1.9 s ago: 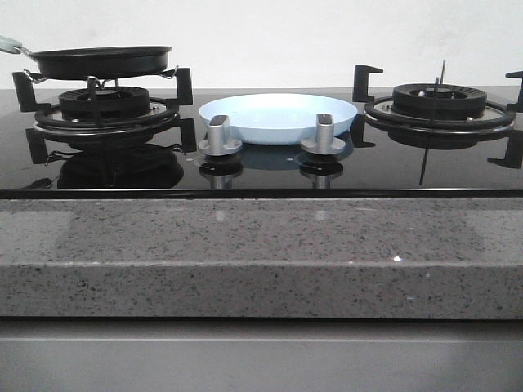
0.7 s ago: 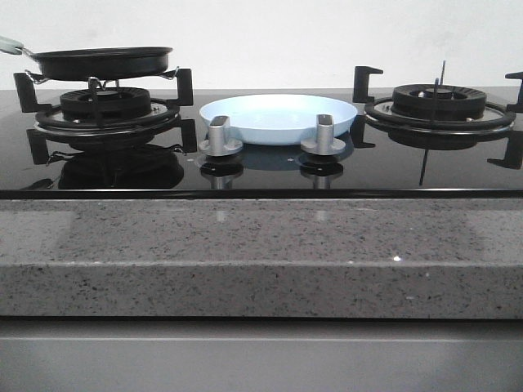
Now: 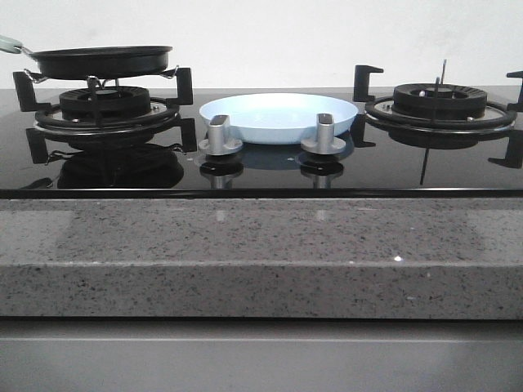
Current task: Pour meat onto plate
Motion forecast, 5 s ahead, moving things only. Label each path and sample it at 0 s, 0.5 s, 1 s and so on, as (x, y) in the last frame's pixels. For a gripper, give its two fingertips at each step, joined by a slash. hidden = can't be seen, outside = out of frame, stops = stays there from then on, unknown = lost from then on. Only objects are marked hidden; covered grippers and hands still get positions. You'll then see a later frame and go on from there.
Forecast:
light blue plate: (279, 118) (279, 118) (279, 118) (279, 118) (279, 118) (279, 118) (279, 118) (278, 118) (278, 99) (277, 63) (284, 72)
robot's right gripper: outside outside outside outside outside (359, 46)/(405, 49) (338, 100)/(364, 101) (339, 109)/(343, 109) (341, 68)/(343, 68) (342, 23)/(345, 24) (367, 53)/(370, 53)

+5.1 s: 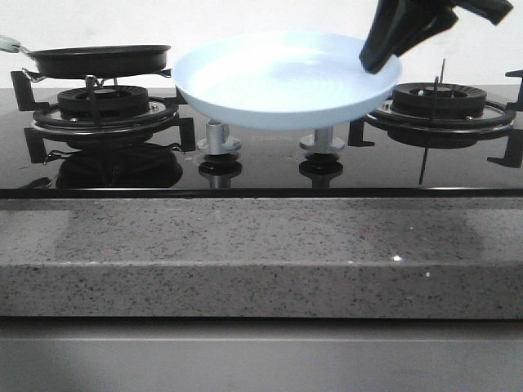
black frying pan: (100, 62) (100, 62) (100, 62) (100, 62) (100, 62) (100, 56) (102, 24) (165, 5) (216, 5) (253, 9) (242, 3)
brown meat pieces: hidden hidden hidden hidden hidden hidden hidden hidden hidden (264, 47) (264, 80)

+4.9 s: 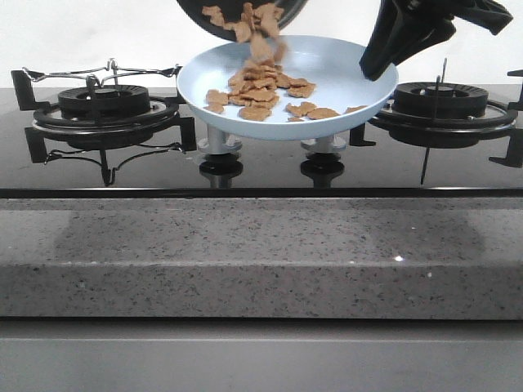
black frying pan: (242, 3) (245, 2) hidden (88, 7) (91, 46) (93, 58) stops
brown meat pieces: (263, 77) (266, 92) (267, 93) (267, 93) (267, 93) (267, 93) (267, 94) (268, 95) (267, 94) (267, 94) (265, 82)

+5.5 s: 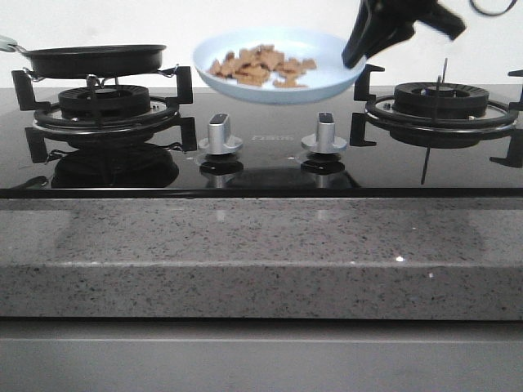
light blue plate: (279, 66) (274, 109) (273, 118) stops
brown meat pieces: (261, 67) (263, 109) (263, 118) stops
robot's right gripper: (350, 62)/(352, 63) (341, 101)/(348, 104) (361, 50)/(377, 57) (401, 6)/(401, 6) outside outside stops

